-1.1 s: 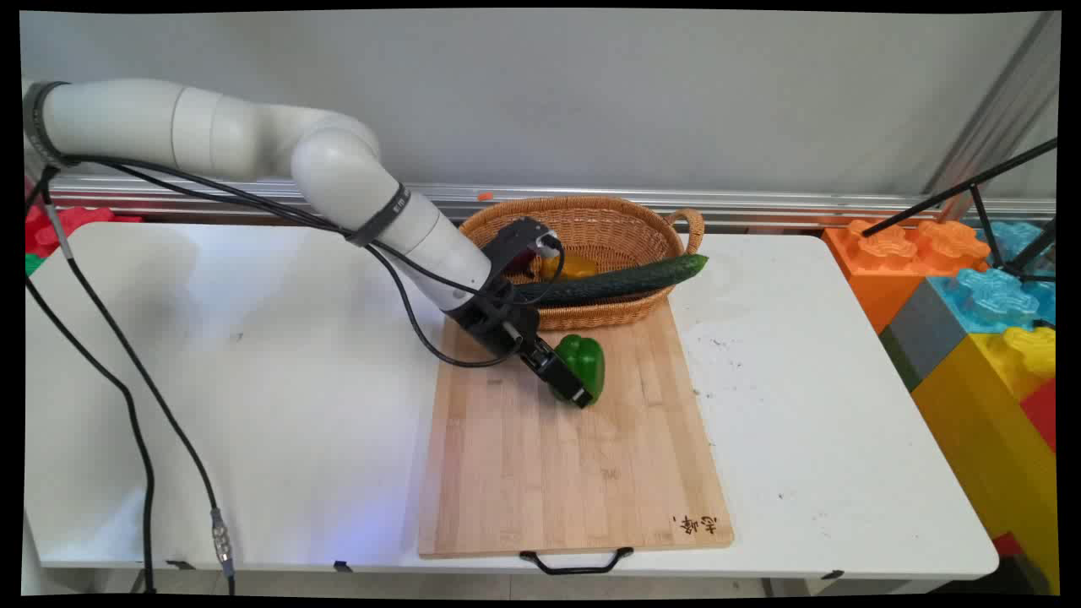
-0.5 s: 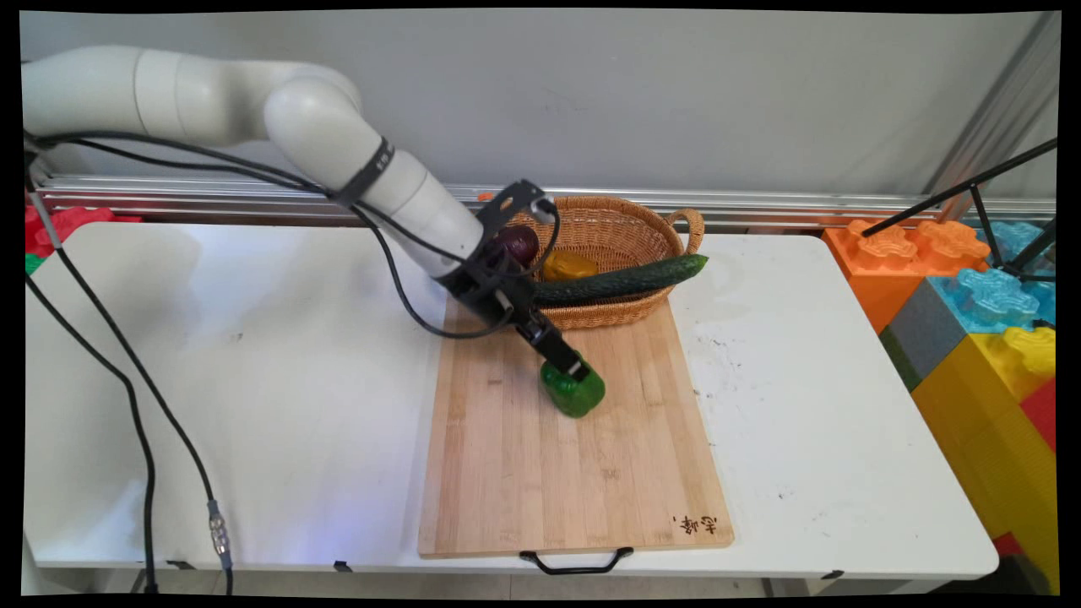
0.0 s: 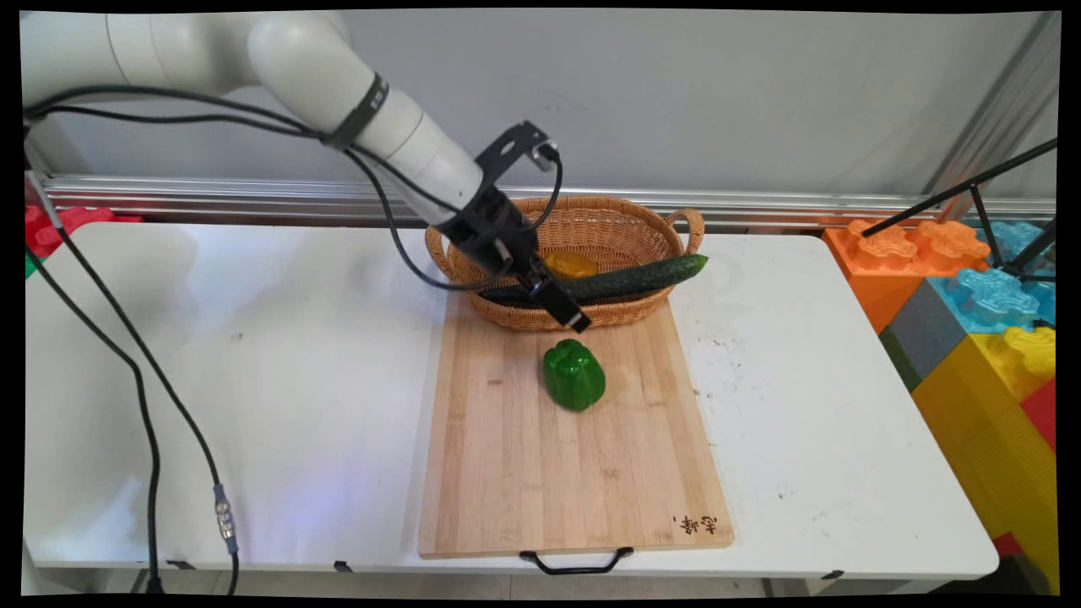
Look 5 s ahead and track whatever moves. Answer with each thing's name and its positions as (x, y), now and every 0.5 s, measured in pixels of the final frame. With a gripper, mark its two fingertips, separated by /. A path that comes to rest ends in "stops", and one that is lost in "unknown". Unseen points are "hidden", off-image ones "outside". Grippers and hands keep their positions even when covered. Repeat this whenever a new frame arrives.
long green cucumber: (601, 284) (601, 284) (601, 284) (601, 284) (601, 284) (600, 284) (601, 281) (607, 271) (616, 234) (615, 250) (582, 342)
black robot gripper: (584, 324)/(576, 304) (581, 291)/(573, 272) (589, 265)/(581, 248) (590, 268)/(582, 246) (588, 284)/(581, 259) (600, 291)/(595, 267) (612, 292)/(607, 271) (623, 277)/(617, 259) (637, 239)/(628, 219) (642, 252)/(632, 230) (618, 346)/(608, 320)

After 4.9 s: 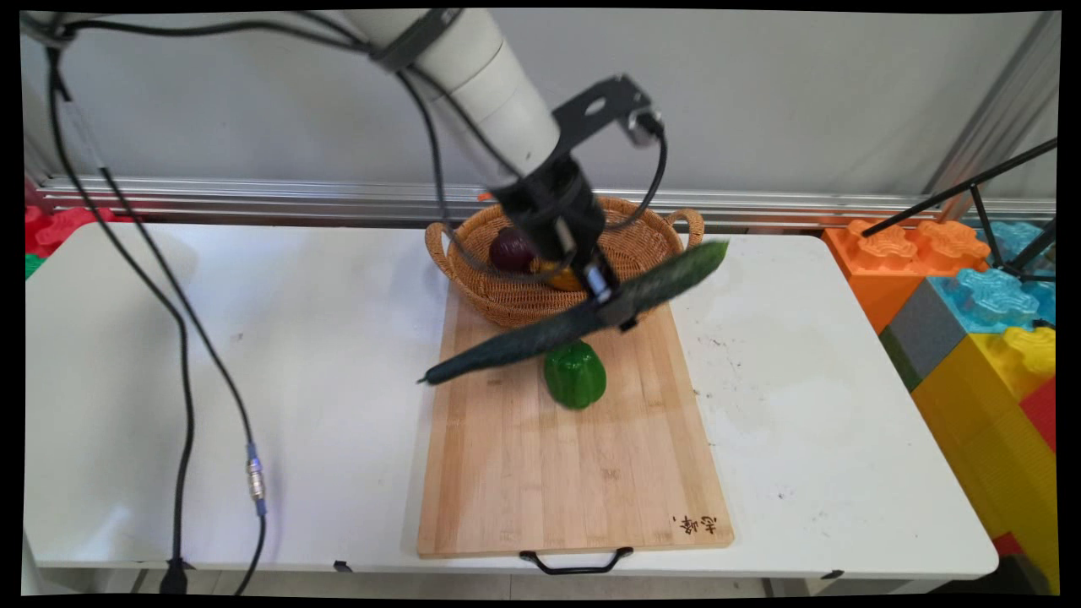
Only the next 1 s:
long green cucumber: (584, 316) (576, 415) (597, 450)
black robot gripper: (620, 319)/(610, 294) (614, 420)/(603, 392) (633, 455)/(623, 427)

